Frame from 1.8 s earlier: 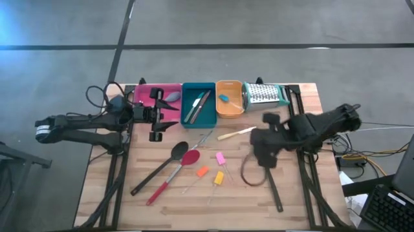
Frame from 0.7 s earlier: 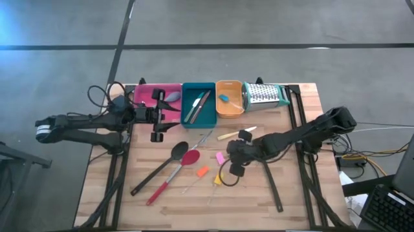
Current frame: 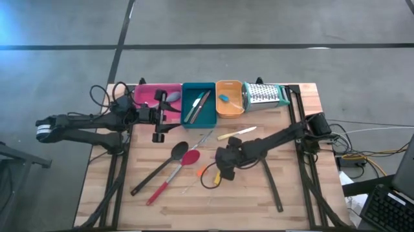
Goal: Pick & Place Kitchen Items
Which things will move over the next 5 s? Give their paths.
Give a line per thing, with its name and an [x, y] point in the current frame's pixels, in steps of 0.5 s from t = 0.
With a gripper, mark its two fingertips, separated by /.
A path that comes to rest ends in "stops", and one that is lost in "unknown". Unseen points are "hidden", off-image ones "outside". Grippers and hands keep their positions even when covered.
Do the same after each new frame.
robot's right gripper: [223, 162]/[225, 154] [221, 162]/[223, 155] [220, 165]/[222, 158] [222, 160]/[223, 156] [223, 156]/[223, 156] [220, 123]/[220, 123] [225, 89]/[225, 89] [224, 93]/[225, 93] [222, 96]/[223, 96] [225, 98]/[225, 98] [224, 99]/[226, 98]

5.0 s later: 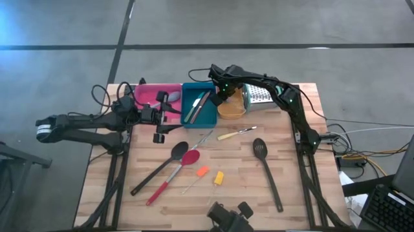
robot's left gripper: [185, 114]/[183, 125] [185, 113]/[183, 125] [185, 113]/[183, 125] [185, 114]/[183, 125] [189, 128]/[188, 138] [181, 149]/[183, 158] [171, 152]/[174, 159] [167, 156]/[170, 162] [163, 157]/[167, 163] [163, 158]/[166, 164] [166, 161]/[169, 167]
robot's right gripper: [224, 99]/[226, 98] [223, 97]/[226, 94] [216, 91]/[219, 88] [229, 89]/[231, 86] [251, 110]/[252, 107] [258, 114]/[259, 112] stops

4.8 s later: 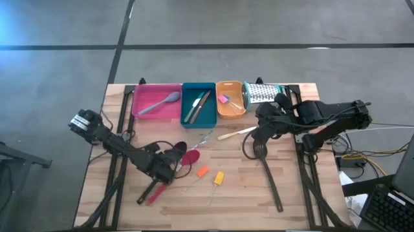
black solid serving spoon: [164, 168] [164, 169] [164, 169] [164, 169] [164, 169] [165, 166] [167, 153] [166, 122] [153, 100] [150, 98] [155, 101]
robot's left gripper: [165, 161]/[168, 166] [165, 158]/[168, 164] [165, 159]/[170, 169] [164, 158]/[170, 167] [164, 160]/[170, 169] [167, 163]/[169, 167] [168, 155]/[170, 158] [172, 114]/[174, 117] [154, 91]/[156, 94] [152, 97]/[154, 99] [155, 101]/[157, 103]

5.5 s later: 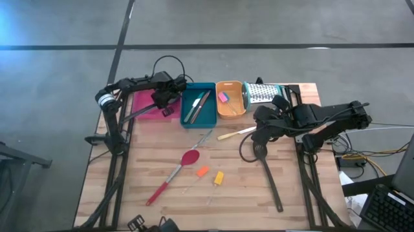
robot's left gripper: [156, 103]/[157, 105] [151, 100]/[156, 108] [154, 98]/[160, 106] [170, 110]/[175, 119] [179, 137]/[182, 147] [177, 145]/[180, 154] [190, 149]/[191, 159] [183, 148]/[186, 158] [180, 148]/[183, 157] stops
robot's right gripper: [257, 117]/[258, 116] [257, 117]/[258, 116] [257, 117]/[258, 116] [257, 117]/[258, 115] [257, 117]/[258, 116] [253, 118]/[254, 117] [250, 119]/[251, 117] [250, 119]/[251, 117] [239, 127]/[239, 125] [249, 131]/[249, 130] [237, 140]/[237, 139]

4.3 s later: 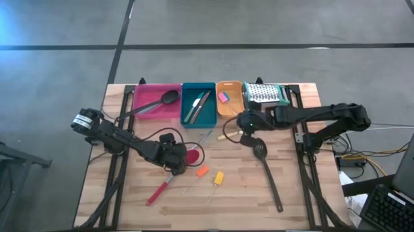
cream-handled knife: [236, 133] [236, 133] [236, 133] [237, 134] [238, 135] [240, 136] [239, 136] hidden [237, 146] [231, 148] [228, 149]
robot's left gripper: [179, 148]/[182, 157] [179, 148]/[182, 157] [179, 148]/[182, 157] [179, 148]/[182, 157] [179, 148]/[182, 157] [178, 147]/[181, 157] [179, 148]/[182, 157] [188, 149]/[190, 159] [203, 147]/[205, 157] [209, 147]/[211, 158] [210, 147]/[211, 157]
robot's right gripper: [239, 126]/[240, 124] [245, 135]/[246, 134] [230, 148]/[230, 146] [228, 137]/[227, 134] [225, 138]/[224, 133] [226, 139]/[225, 137] [226, 134]/[226, 132] [224, 144]/[224, 142] [224, 150]/[224, 148] [218, 152]/[217, 150] [213, 153]/[213, 150]

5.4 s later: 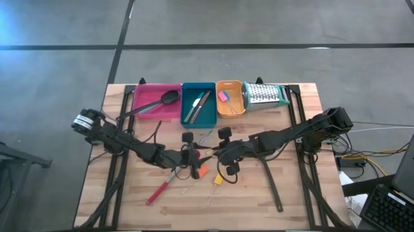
cream-handled knife: [227, 149] [226, 150] [212, 133] [199, 112] [197, 102] [197, 103] [197, 107] [197, 108] [198, 109] [201, 110] [204, 111]
robot's left gripper: [211, 148]/[212, 156] [211, 150]/[212, 154] [205, 140]/[207, 144] [191, 119]/[193, 122] [190, 107]/[192, 109] [192, 105]/[194, 108] [192, 110]/[194, 112] [190, 111]/[192, 113] [189, 115]/[191, 117] [187, 112]/[193, 118] [184, 115]/[190, 123]
robot's right gripper: [213, 153]/[213, 150] [213, 152]/[213, 150] [214, 154]/[212, 145] [218, 152]/[217, 142] stops

